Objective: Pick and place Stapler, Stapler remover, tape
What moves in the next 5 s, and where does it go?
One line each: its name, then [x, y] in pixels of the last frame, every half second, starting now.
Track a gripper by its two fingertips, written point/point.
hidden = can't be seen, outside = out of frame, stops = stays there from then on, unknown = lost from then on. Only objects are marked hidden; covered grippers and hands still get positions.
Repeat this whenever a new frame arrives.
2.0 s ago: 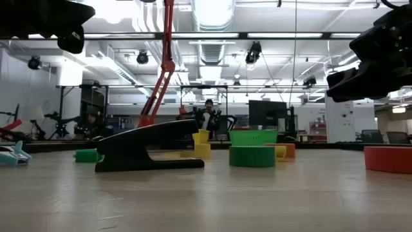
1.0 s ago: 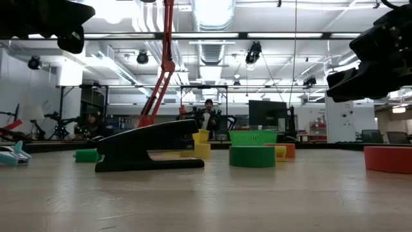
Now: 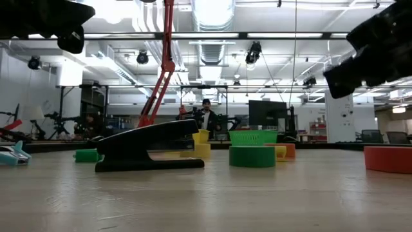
red tape roll: [395, 159] [395, 159] [395, 159] [395, 159] [395, 159] [396, 159] [385, 151] [324, 121] [275, 102] [258, 97] [256, 111]
robot's right gripper: [324, 73]/[324, 73] [350, 15]/[350, 15] [369, 45]/[363, 51] [378, 127]/[363, 129] [390, 151]/[374, 150] [388, 154]/[376, 153] [372, 151]/[370, 151] [312, 119]/[311, 119] [267, 95]/[267, 95] [257, 95]/[258, 95] [259, 109]/[260, 109]

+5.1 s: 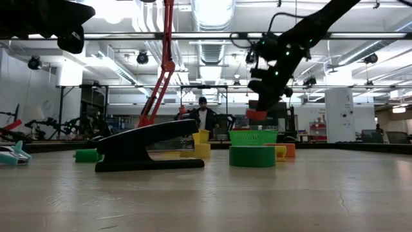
red tape roll: [256, 115] [253, 130] [252, 137] hidden hidden hidden hidden hidden hidden hidden hidden
orange tape roll: [280, 151] [280, 151] [280, 151] [280, 151] [280, 151] [280, 151] [280, 151] [280, 151] [281, 151] [276, 141] [266, 124]
robot's right gripper: [258, 115]/[260, 114] [257, 128]/[258, 128] [260, 134]/[262, 134] [260, 137]/[262, 136] [256, 130]/[261, 130] [254, 129]/[256, 129] [268, 108]/[268, 109] [278, 129]/[276, 130] [282, 151]/[280, 150] [281, 150]/[281, 149] [251, 108]/[251, 108]

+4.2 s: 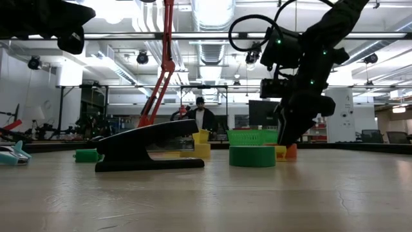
orange tape roll: [282, 151] [272, 134] [262, 117] [256, 108] [258, 130] [258, 135] hidden hidden hidden hidden hidden
robot's right gripper: [282, 150]/[281, 150] [276, 143]/[275, 142] [244, 96]/[244, 96] [252, 109]/[252, 109] [254, 129]/[255, 129] [254, 135]/[254, 135] [253, 134]/[254, 134] [252, 129]/[254, 129] [245, 114]/[247, 115] [247, 111]/[246, 113] [245, 95]/[242, 99]

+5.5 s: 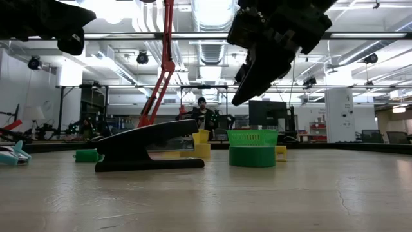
green tape roll: [252, 156] [252, 156] [252, 155] [247, 145] [231, 112] [240, 110] [251, 118] [254, 126] [255, 130] [255, 133] [254, 135]
robot's right gripper: [240, 99]/[236, 104] [245, 118]/[242, 122] [252, 148]/[249, 149] [248, 153]/[247, 153] [222, 110]/[222, 111] [238, 108]/[239, 108] [251, 118]/[253, 118] [254, 126]/[255, 126] [256, 131]/[257, 131] stops

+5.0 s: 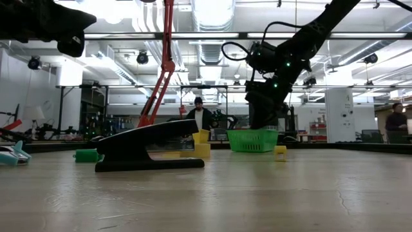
yellow tape roll: [195, 151] [195, 151] [195, 151] [195, 151] [196, 151] [198, 151] [207, 145] [223, 130] [239, 116] [250, 122] [249, 124]
robot's right gripper: [253, 131]/[256, 131] [241, 123]/[244, 123] [221, 107]/[220, 109] [204, 124]/[203, 125] [196, 150]/[194, 149] [196, 148]/[195, 148] [203, 149]/[202, 149] [214, 120]/[214, 121] [236, 113]/[236, 112] [248, 124]/[249, 124] [244, 126]/[245, 125]

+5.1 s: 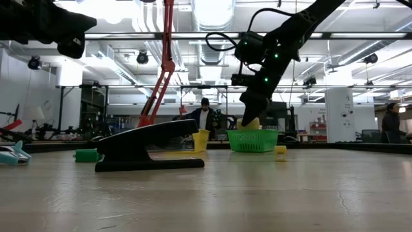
robot's left gripper: [94, 30]/[93, 29] [94, 30]/[93, 30] [94, 30]/[93, 30] [94, 30]/[93, 30] [94, 30]/[93, 30] [94, 31]/[93, 30] [94, 31]/[93, 30] [94, 28]/[93, 28] [105, 15]/[105, 14] [125, 59]/[128, 53] [120, 99]/[132, 94]
robot's right gripper: [244, 125]/[245, 125] [245, 128]/[245, 127] [243, 129]/[244, 129] [242, 130]/[245, 128] [238, 107]/[242, 107] [252, 88]/[253, 90] [283, 58]/[283, 58] [296, 40]/[295, 41] [299, 58]/[299, 59] [301, 65]/[301, 65] [301, 65]/[301, 65]

